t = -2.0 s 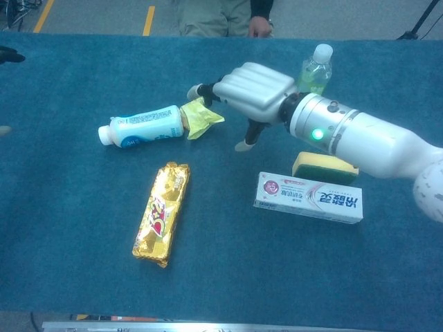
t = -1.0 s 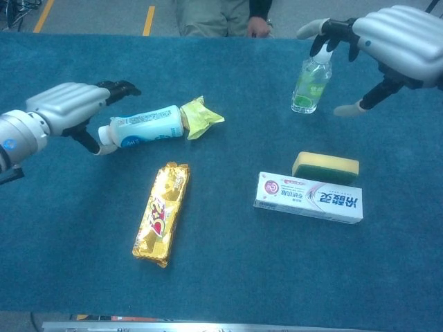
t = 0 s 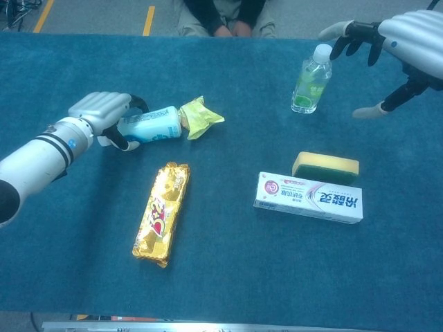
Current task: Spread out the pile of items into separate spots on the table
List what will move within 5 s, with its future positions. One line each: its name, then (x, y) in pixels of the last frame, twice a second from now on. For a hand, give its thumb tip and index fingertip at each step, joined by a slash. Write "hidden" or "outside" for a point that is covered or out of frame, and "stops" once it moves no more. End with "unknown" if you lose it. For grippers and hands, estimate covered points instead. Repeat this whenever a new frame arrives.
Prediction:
white and blue drink bottle: (142, 128) (147, 129) (167, 131) (195, 143) (193, 146) (192, 145) (192, 145) (192, 145) (192, 145) (192, 145) (195, 142)
yellow-green snack packet: (199, 118) (199, 118) (201, 117) (202, 115) (204, 110) stops
left robot hand: (138, 144)/(147, 113) (145, 147)/(151, 116) (163, 150)/(172, 115) (190, 160)/(202, 126) (183, 160)/(197, 124) (149, 142)/(167, 88) (81, 121)/(95, 58) (39, 122)/(49, 50) (12, 128)/(20, 54) (10, 135)/(20, 62) (10, 138)/(22, 65)
right robot hand: (354, 114)/(320, 37) (355, 114)/(322, 37) (351, 113)/(318, 37) (356, 113)/(325, 37) (353, 115)/(321, 40) (334, 121)/(296, 48) (292, 139)/(245, 76) (246, 156)/(198, 103) (220, 160)/(176, 113) (215, 162)/(179, 121) (214, 158)/(187, 124)

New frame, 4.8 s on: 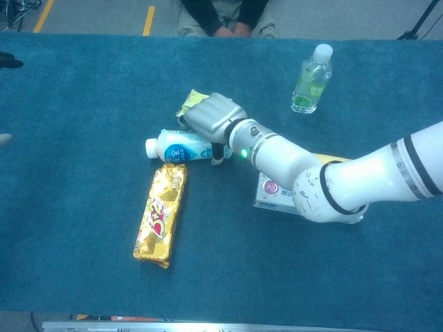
white and blue drink bottle: (192, 145) (199, 138) (234, 116) (274, 99) (315, 92) (306, 95) (281, 95) (295, 124) (300, 123) stops
left robot hand: (10, 138)/(22, 64) (9, 140)/(21, 67) (13, 141)/(25, 70) (18, 143)/(31, 72) (29, 145)/(45, 76) (35, 145)/(51, 78) (38, 146)/(54, 80) (35, 147)/(51, 82) (35, 147)/(53, 80) (38, 146)/(57, 77) (63, 145)/(89, 80)
right robot hand: (213, 163)/(183, 125) (215, 150)/(193, 121) (245, 129)/(227, 98) (280, 111)/(266, 79) (321, 107)/(308, 74) (310, 109)/(298, 78) (282, 109)/(270, 81) (285, 125)/(249, 76) (288, 131)/(249, 73) (290, 122)/(248, 53) (299, 106)/(257, 28)

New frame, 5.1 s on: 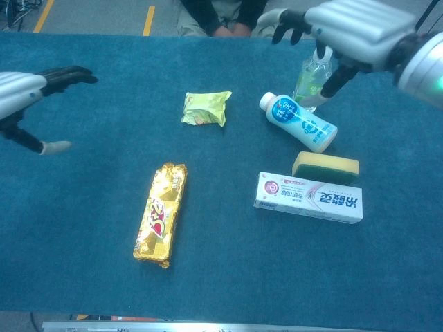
yellow-green snack packet: (206, 109) (206, 109) (206, 109) (206, 109) (205, 110) (201, 115) (186, 120) (134, 129) (98, 148) (93, 173) (96, 198)
left robot hand: (69, 145)/(97, 80) (130, 140)/(161, 83) (165, 133)/(194, 84) (188, 127)/(214, 83) (192, 125)/(212, 89) (195, 124)/(208, 101) (186, 127)/(192, 104) (133, 138)/(142, 111) (94, 157)/(106, 128) (80, 182)/(104, 142) (78, 191)/(114, 134)
right robot hand: (301, 103)/(259, 22) (330, 104)/(289, 16) (330, 104)/(291, 17) (330, 97)/(294, 10) (327, 96)/(293, 10) (329, 96)/(297, 11) (332, 100)/(299, 15) (328, 111)/(293, 28) (326, 119)/(289, 38) (326, 127)/(288, 47) (332, 142)/(291, 66)

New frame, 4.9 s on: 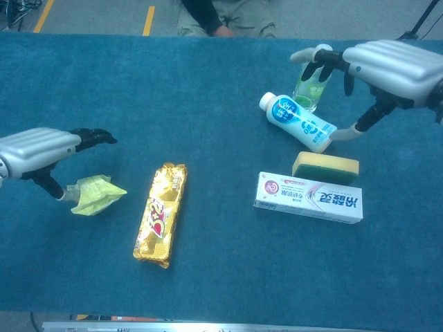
yellow-green snack packet: (96, 195) (96, 208) stops
yellow and green sponge: (325, 169) (325, 169) (325, 169) (325, 169) (326, 170) (325, 169) (315, 159) (283, 174) (297, 221) (310, 228) (302, 258)
left robot hand: (78, 197)/(116, 141) (76, 166)/(107, 108) (72, 164)/(100, 106) (69, 162)/(96, 103) (71, 165)/(98, 107) (73, 166)/(99, 109) (70, 163)/(96, 105) (64, 160)/(89, 101) (62, 161)/(87, 102) (64, 163)/(89, 106) (65, 160)/(91, 102)
right robot hand: (331, 136)/(291, 58) (336, 165)/(287, 99) (332, 187)/(284, 131) (318, 174)/(282, 137) (318, 175)/(293, 153) (315, 171)/(297, 157) (306, 155)/(287, 143) (276, 167)/(254, 156) (289, 219)/(267, 211) (307, 229)/(281, 219) (314, 207)/(269, 175)

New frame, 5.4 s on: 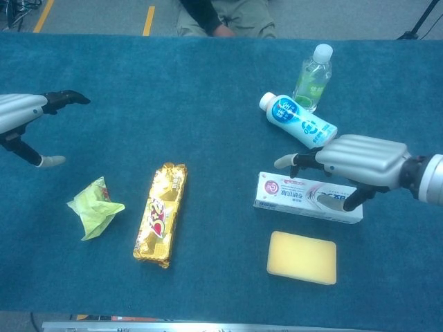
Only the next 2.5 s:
white toothpaste box: (309, 198) (309, 198) (308, 208) (308, 216) stops
left robot hand: (64, 160)/(89, 102) (64, 161)/(89, 104) (62, 162)/(87, 104) (54, 154)/(77, 94) (44, 141)/(62, 79) outside
right robot hand: (318, 199)/(276, 165) (316, 200)/(273, 163) (315, 217)/(270, 180) (322, 203)/(278, 161) (368, 142)/(336, 83) (422, 109)/(401, 38)

